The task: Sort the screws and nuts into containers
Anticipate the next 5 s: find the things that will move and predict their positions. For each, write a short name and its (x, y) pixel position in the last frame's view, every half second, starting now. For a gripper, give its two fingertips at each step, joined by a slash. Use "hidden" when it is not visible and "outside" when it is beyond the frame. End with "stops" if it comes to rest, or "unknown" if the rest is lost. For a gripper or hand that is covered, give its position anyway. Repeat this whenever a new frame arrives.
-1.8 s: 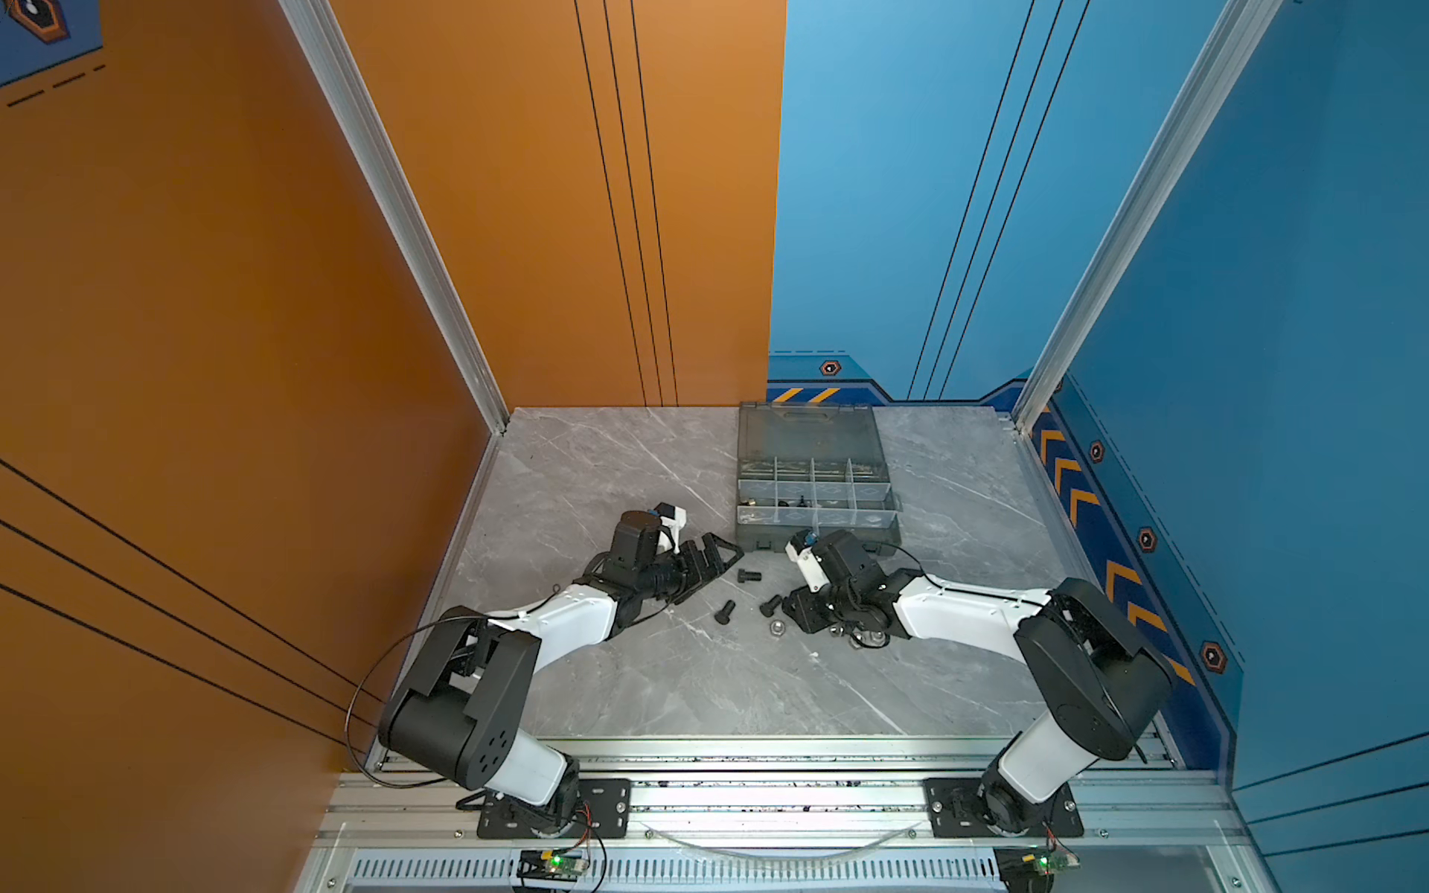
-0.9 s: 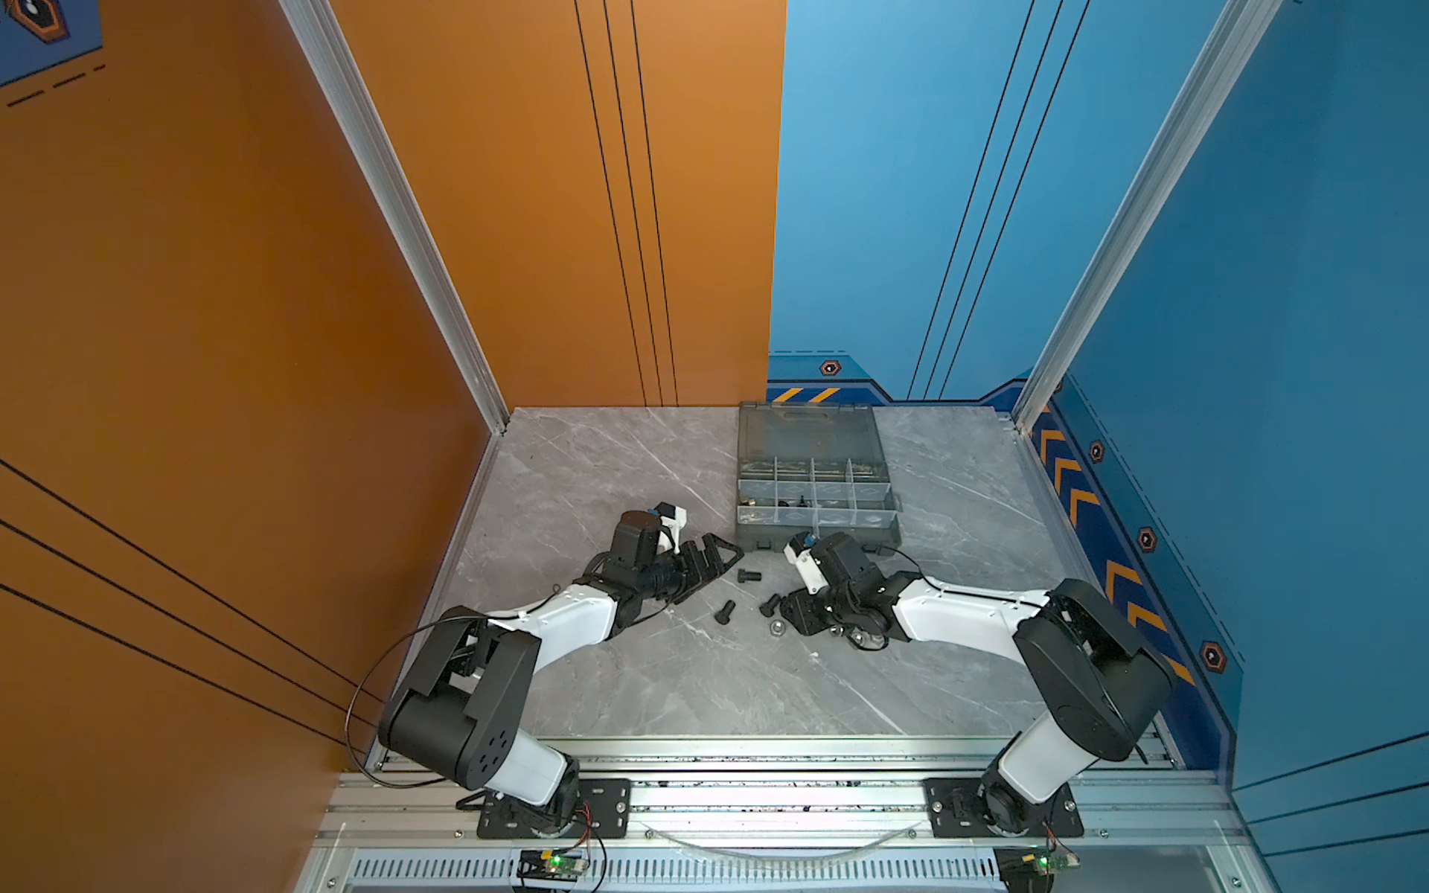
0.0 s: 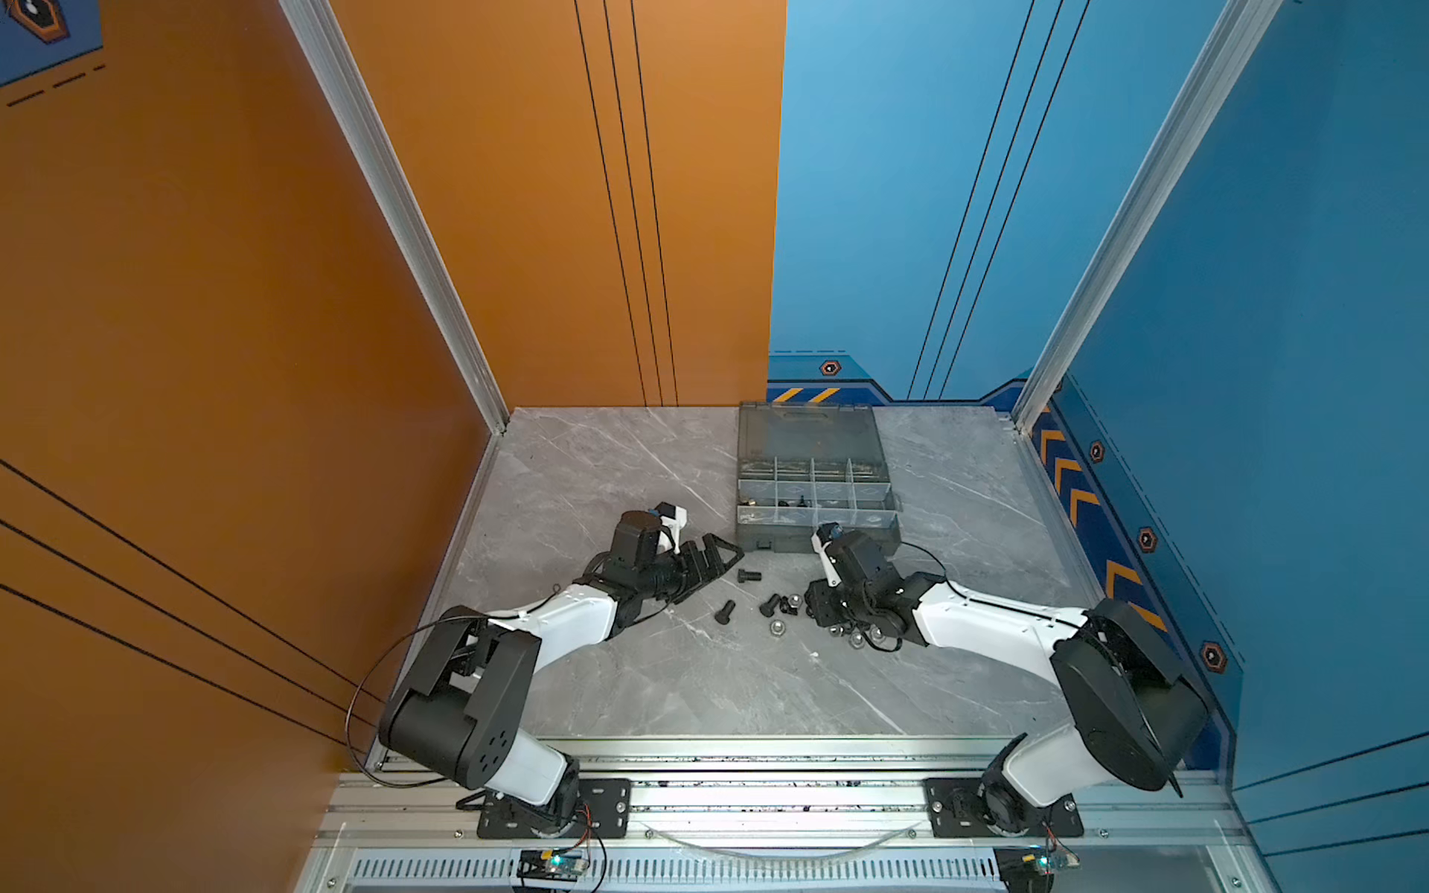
robot's right gripper: (806, 599)/(824, 595) (806, 605)/(822, 601) (805, 603)/(818, 600) (806, 602)/(818, 599) (806, 601)/(816, 599) (810, 600)/(812, 599) (812, 580)/(814, 580) (822, 500)/(824, 500) (794, 469)/(796, 469) (792, 485)/(799, 484) (792, 491)/(809, 488)

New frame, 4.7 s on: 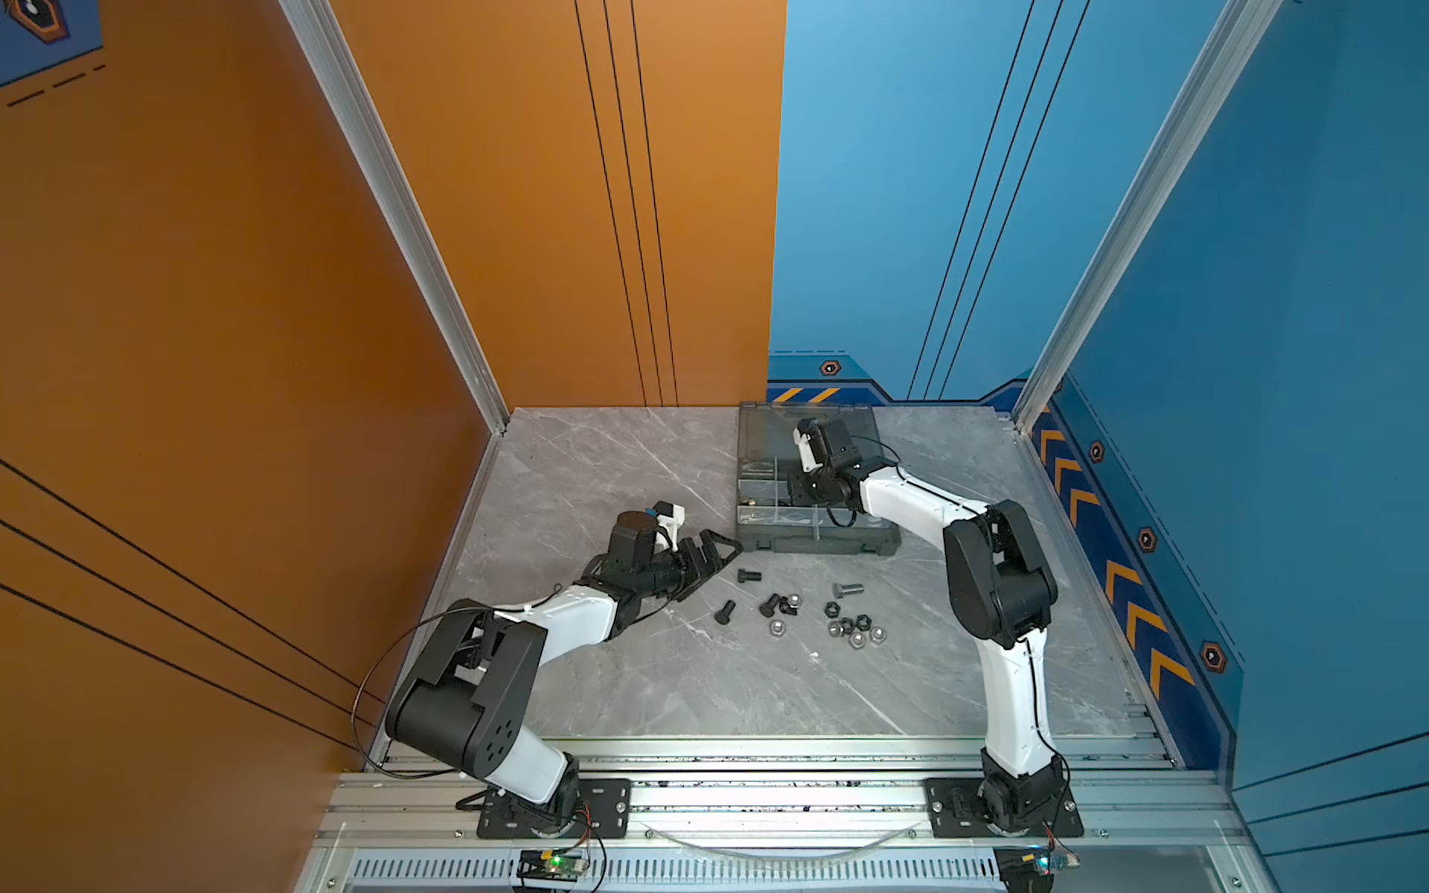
robot's right gripper: (789, 486)/(803, 485) (796, 483)/(815, 479) (805, 543)/(826, 537) (791, 599)/(812, 593) (778, 610)/(797, 607) (776, 612)/(796, 610) (773, 611)/(792, 609) (766, 602)/(784, 599) stops

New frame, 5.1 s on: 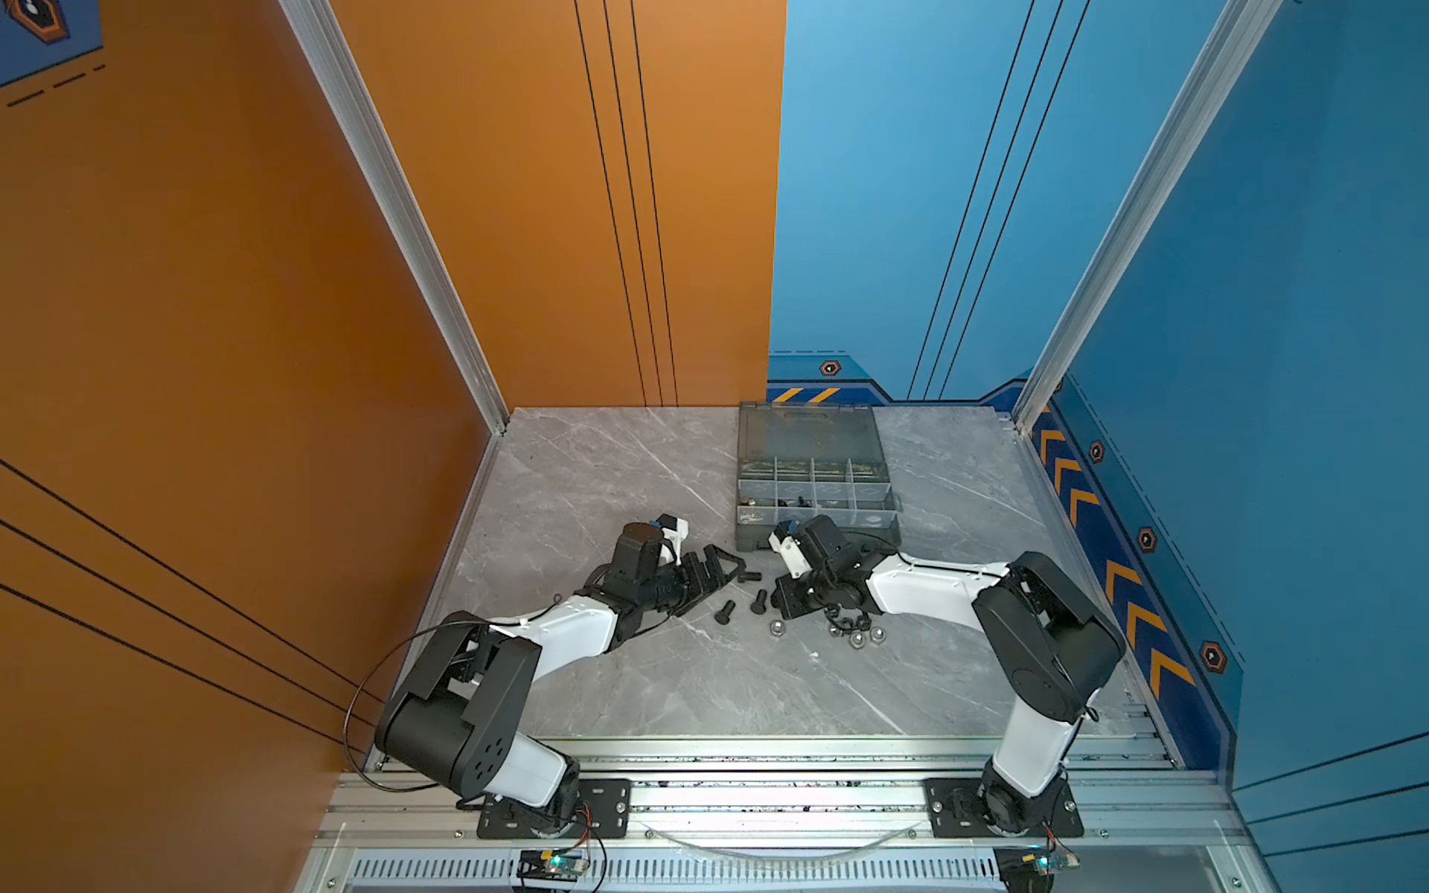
robot's right gripper: (774, 600)/(776, 599) (787, 577)/(789, 577) (809, 524)/(812, 524) (807, 479)/(809, 479) (796, 490)/(798, 490) (795, 497)/(797, 497) (793, 497)/(799, 497) (794, 491)/(810, 489) (803, 550)/(821, 543) (782, 623)/(801, 610) (777, 628)/(799, 617)

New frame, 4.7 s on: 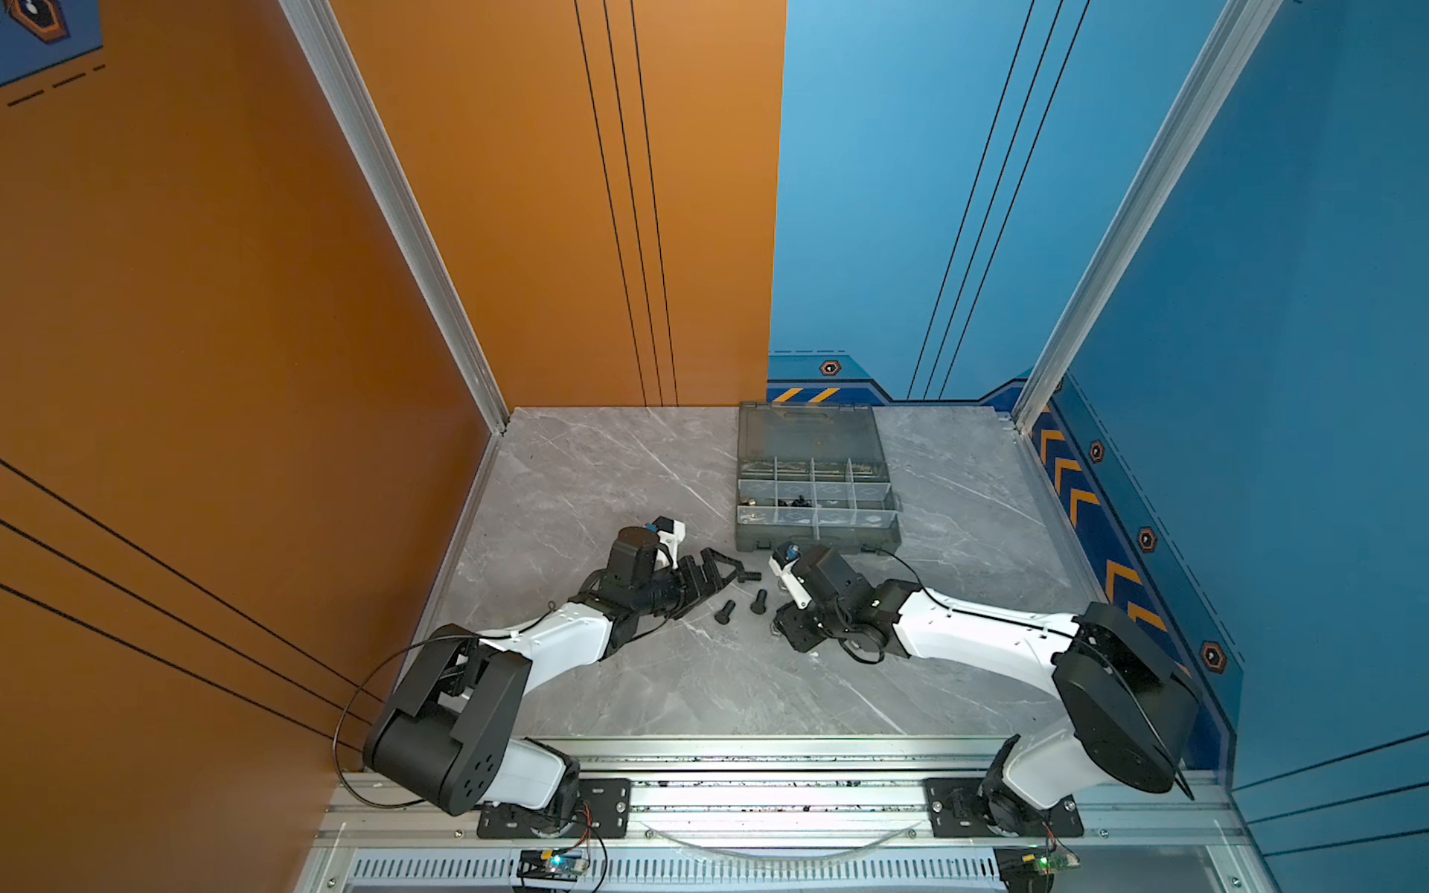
robot's right gripper: (777, 624)/(797, 611) (774, 630)/(796, 619) (770, 631)/(792, 621) (765, 629)/(786, 619) (769, 629)/(782, 623) (773, 627)/(783, 623) (804, 549)/(814, 546) (830, 481)/(839, 480) (820, 489)/(830, 488) (823, 493)/(833, 492) (821, 499)/(839, 497)

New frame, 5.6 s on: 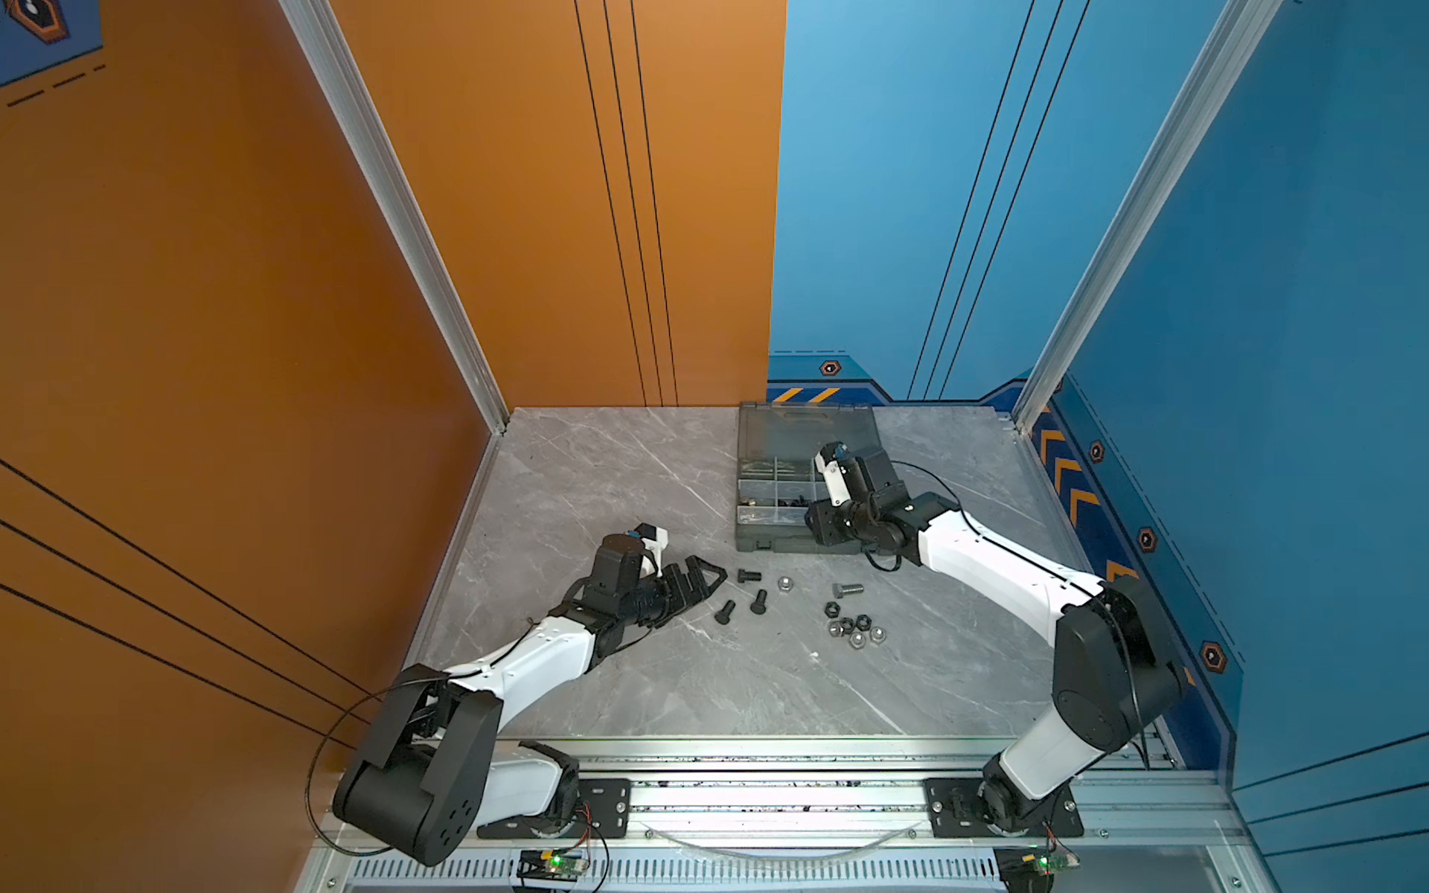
robot's right gripper: (806, 519)/(830, 513) (779, 565)/(808, 558) (771, 591)/(800, 583) (770, 592)/(797, 584) (773, 589)/(795, 582) (781, 583)/(788, 581) (798, 556)/(807, 553) (842, 488)/(851, 488) (827, 492)/(835, 492) (826, 494)/(835, 494) (826, 494)/(848, 494)

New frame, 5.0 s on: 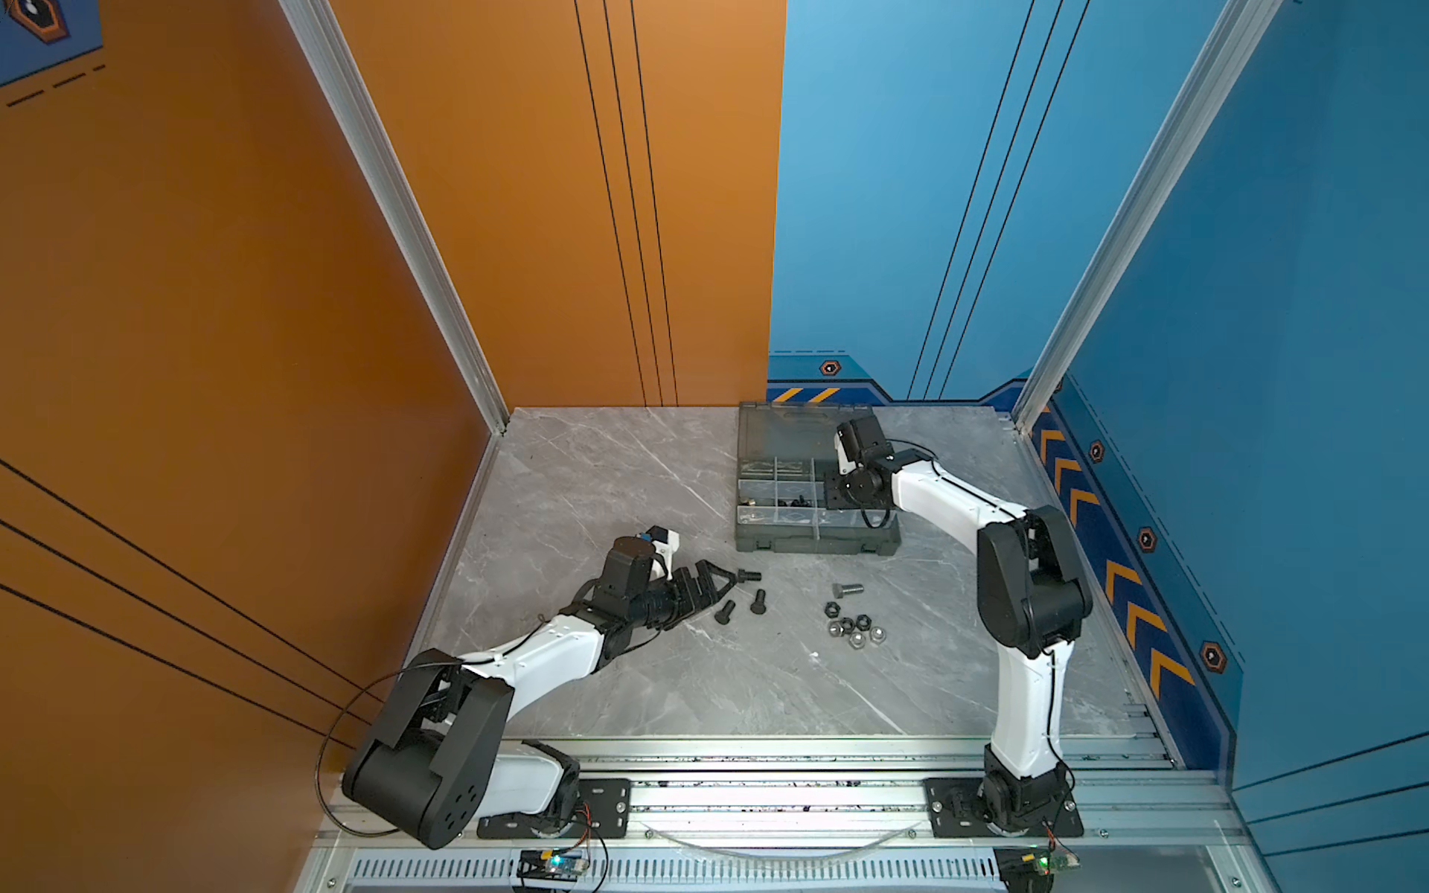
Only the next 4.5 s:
robot's right gripper: (826, 494)/(848, 494) (850, 543)/(876, 544) (870, 621)/(899, 622) (873, 638)/(902, 640) (869, 635)/(897, 636) (863, 629)/(887, 629) (862, 630)/(885, 630) (865, 634)/(886, 633) (868, 634)/(881, 634) (878, 618)/(891, 618)

